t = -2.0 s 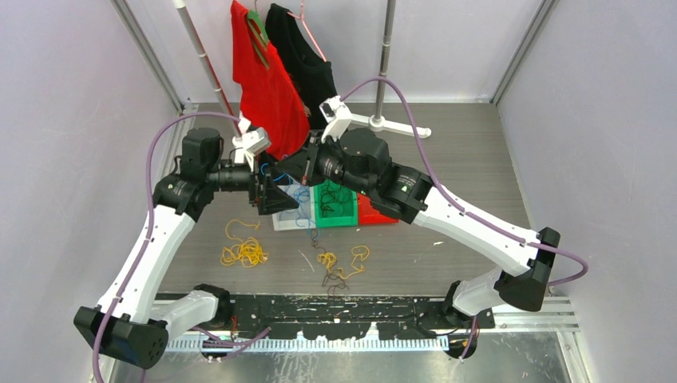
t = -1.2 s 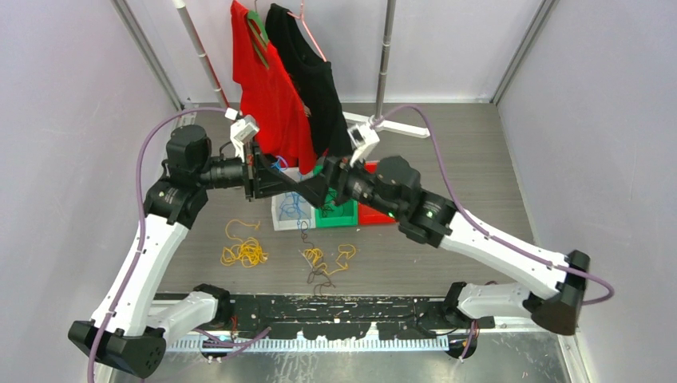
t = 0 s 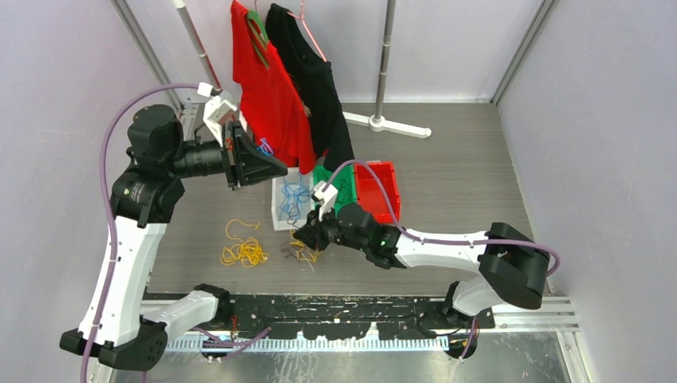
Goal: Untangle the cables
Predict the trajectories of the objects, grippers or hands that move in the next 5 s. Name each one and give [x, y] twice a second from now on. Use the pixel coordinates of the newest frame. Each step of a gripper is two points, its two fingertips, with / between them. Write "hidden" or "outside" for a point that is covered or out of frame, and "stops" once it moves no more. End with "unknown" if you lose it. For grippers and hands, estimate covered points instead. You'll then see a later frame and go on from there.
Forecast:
blue cable: [284, 186] [259, 178] [279, 185] [293, 194] [295, 201] stops
dark brown cable: [293, 250] [301, 259] [321, 252] [334, 246] [336, 244] [322, 243] [303, 249] [303, 243] [303, 240] [298, 233] [302, 225]
short yellow cable: [304, 251] [316, 260] [328, 257] [336, 255] [338, 254] [324, 254] [303, 257] [305, 253] [306, 253] [297, 245] [304, 250]
robot's left gripper: [288, 167]/[288, 168] [281, 144]/[281, 145] [297, 164]/[298, 164] [305, 174]/[307, 175] [296, 174]/[303, 179] [291, 192]/[297, 217] [297, 221]/[298, 250] [295, 224]/[296, 225] [298, 223]/[298, 224] [297, 223]/[297, 224] [301, 200]/[301, 201]
robot's right gripper: [294, 234]/[296, 232] [312, 249]/[312, 249] [328, 240]/[328, 240] [338, 237]/[339, 237] [341, 237]/[341, 237] [327, 233]/[327, 233] [301, 238]/[301, 238] [297, 241]/[298, 240] [293, 237]/[309, 226] [288, 231]/[297, 224] [289, 238]/[296, 233]

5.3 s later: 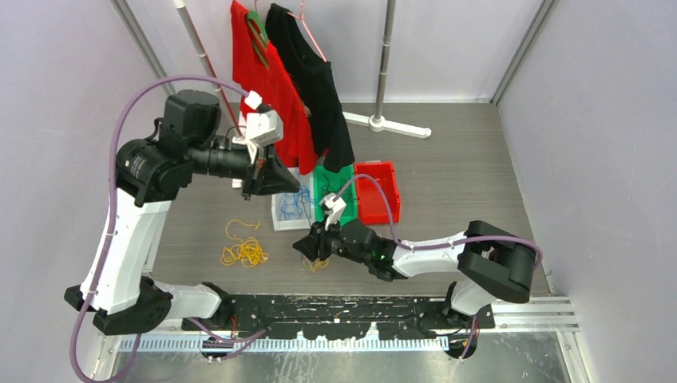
dark brown cable: [308, 220] [304, 202] [295, 178] [282, 140] [265, 118] [259, 129] [275, 124] [308, 120] [337, 112] [342, 128] [337, 136]
short yellow cable: [315, 260] [324, 252] [315, 230] [316, 218] [312, 209] [316, 205] [350, 202] [374, 210] [400, 204] [389, 183] [377, 179]
robot's left gripper: [301, 186]/[301, 187] [297, 144]/[298, 146] [267, 77]/[268, 79] [232, 12]/[234, 13] outside outside outside outside [308, 54]/[309, 55] [341, 74]/[341, 76] [337, 81]/[338, 82]
robot's right gripper: [294, 244]/[301, 239] [303, 255]/[311, 250] [307, 263]/[317, 258] [315, 260]/[315, 259] [318, 260]/[318, 260] [331, 257]/[331, 257] [379, 255]/[380, 255] [387, 246]/[387, 246] [398, 214]/[399, 214] [403, 182]/[403, 182] [382, 187]/[382, 187]

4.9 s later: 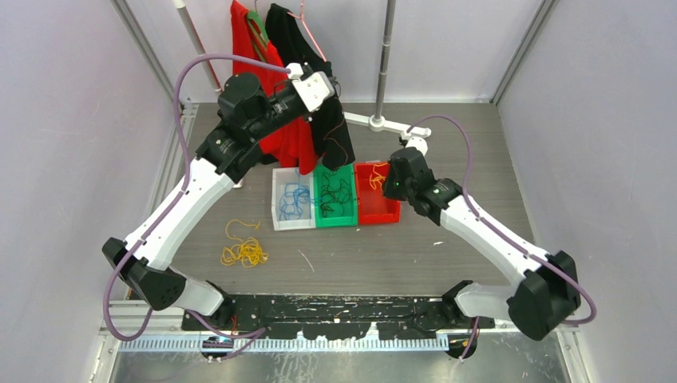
dark brown cable: [337, 135] [337, 145] [337, 171] [336, 189] [336, 195] [335, 198] stops
short yellow cable: [378, 178] [375, 193] stops
robot's left gripper: [337, 79]/[338, 80] [335, 83]/[336, 84] [346, 109]/[347, 110] [343, 142]/[344, 143] [339, 169]/[339, 170] [344, 186]/[344, 194] [333, 177]/[333, 203] [297, 186]/[301, 208] [307, 186]/[310, 204] [305, 192]/[305, 194] [299, 197]/[299, 198]
robot's right gripper: [384, 186]/[385, 186] [368, 182]/[383, 184] [382, 173]/[398, 176] [391, 177]/[405, 181] [392, 180]/[404, 184] [395, 179]/[406, 183] [392, 178]/[402, 182] [350, 182]/[364, 184] [324, 185]/[335, 186] [336, 183]/[337, 183] [330, 190]/[331, 190]

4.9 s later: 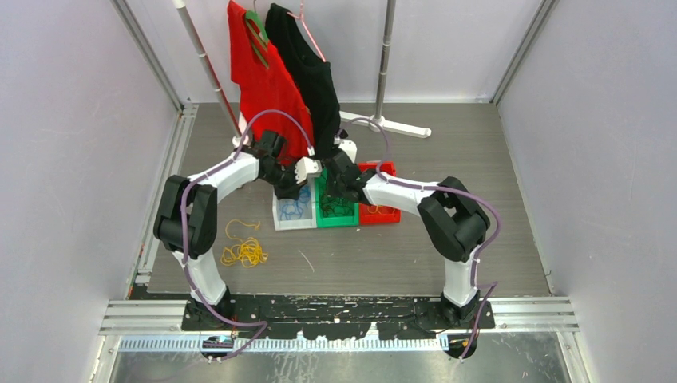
dark brown cable: [335, 201] [338, 220] [338, 219] [337, 215] [336, 207] [335, 200] stops
robot's left gripper: [299, 197]/[299, 198] [294, 181]/[297, 196] [283, 179]/[286, 200] [234, 191]/[244, 210] [231, 210]/[239, 229] [229, 219]/[236, 237] [231, 220]/[237, 240] [232, 221]/[238, 241] [235, 223]/[239, 237] [233, 217]/[239, 231] [234, 227]/[234, 227]
robot's right gripper: [331, 189]/[331, 189] [332, 184]/[334, 184] [334, 192]/[352, 191] [325, 248]/[344, 239] [331, 241]/[334, 240] [337, 198]/[337, 198] [331, 199]/[331, 199] [323, 188]/[339, 185] [322, 181]/[344, 178] [320, 203]/[342, 196] [323, 203]/[339, 198]

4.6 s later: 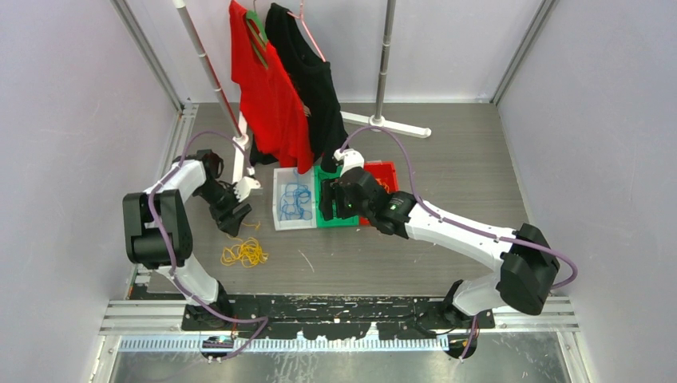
long yellow cable: [244, 248] [244, 242] [254, 231] [267, 216] [270, 196] [247, 166] [207, 139] [213, 156] [230, 167] [279, 152] [306, 158]
robot's left gripper: [231, 221]/[237, 235] [235, 215]/[236, 216] [244, 195]/[244, 196] [252, 186]/[253, 186] [251, 155]/[252, 156] [220, 79]/[221, 80] outside outside outside outside outside
robot's right gripper: [321, 206]/[343, 199] [318, 203]/[336, 198] [289, 210]/[307, 200] [258, 232]/[271, 211] [249, 232]/[260, 218] [262, 248]/[273, 237] [267, 253]/[277, 244] [274, 257]/[285, 248] [296, 257]/[296, 257] [369, 222]/[369, 222] [418, 241]/[418, 241]

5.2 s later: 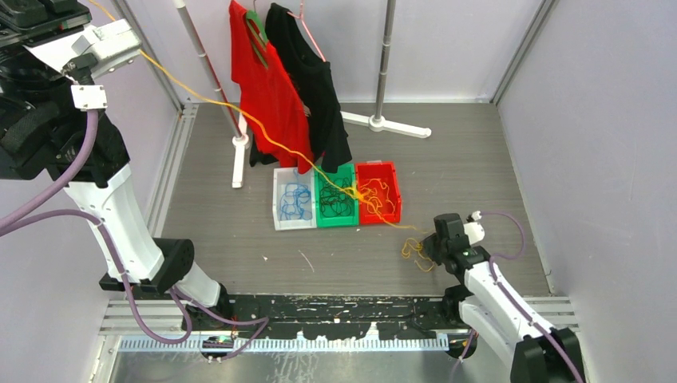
long yellow cable: [312, 165] [317, 162] [319, 165] [324, 178] [342, 235] [345, 241] [327, 242] [314, 243] [314, 243] [312, 244] [309, 245]
robot's left gripper: outside outside outside outside [199, 171]/[199, 172] [224, 223]/[218, 261] [289, 222]/[277, 252] [303, 227]/[305, 247] [303, 235]/[310, 254] [308, 242]/[308, 243] [298, 250]/[298, 251]
robot's right gripper: [423, 244]/[424, 244] [445, 239]/[445, 239] [471, 231]/[470, 231] [445, 222]/[446, 228] [439, 220]/[447, 235] [422, 206]/[435, 217] [386, 226]/[399, 229] [386, 229]/[397, 233] [390, 225]/[401, 228] [386, 235]/[397, 238] [395, 242]/[408, 246]

